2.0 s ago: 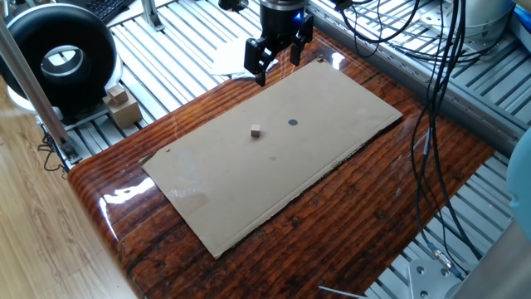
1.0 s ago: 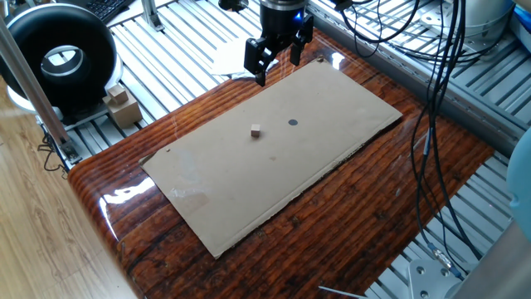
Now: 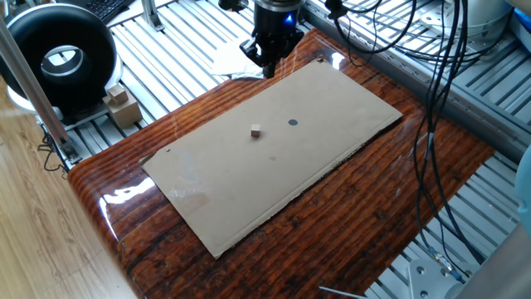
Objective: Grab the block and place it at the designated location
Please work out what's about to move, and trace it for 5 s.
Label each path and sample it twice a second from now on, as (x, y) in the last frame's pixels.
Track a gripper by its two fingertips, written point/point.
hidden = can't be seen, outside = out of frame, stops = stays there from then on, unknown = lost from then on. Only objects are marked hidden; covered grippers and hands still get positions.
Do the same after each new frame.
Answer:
gripper: (267, 75)/(268, 75) (263, 78)/(264, 78) (257, 77)/(257, 77) (259, 100)/(259, 100) (264, 112)/(265, 111) (266, 114)/(266, 114) (276, 112)/(276, 112) (266, 111)/(266, 110) (252, 115)/(257, 113) (249, 129)/(262, 118) (258, 129)/(267, 118)

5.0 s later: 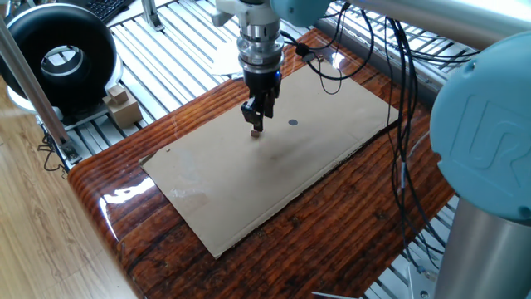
small wooden block: (256, 130) (256, 130) (256, 130) (256, 131) (256, 131) (256, 130) (259, 127) (273, 121) (288, 115) (295, 115) (295, 115)
gripper: (258, 129)/(268, 117) (252, 130)/(260, 119) (250, 133)/(257, 122) (252, 136)/(258, 126) (256, 138)/(262, 130) (259, 136)/(260, 134) (260, 132)/(260, 131) (271, 125)/(272, 125) (290, 118)/(290, 118) (298, 117)/(298, 116) (298, 116)/(298, 116)

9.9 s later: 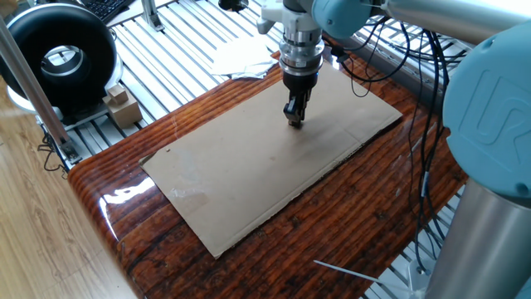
gripper: (296, 126)/(299, 120) (296, 126)/(299, 120) (296, 127)/(300, 119) (295, 127)/(300, 118) (295, 127)/(300, 117) (296, 126)/(301, 116) (297, 125)/(302, 115) (297, 123)/(302, 112) (294, 116)/(298, 109) (280, 107)/(281, 106) (258, 109)/(259, 108)

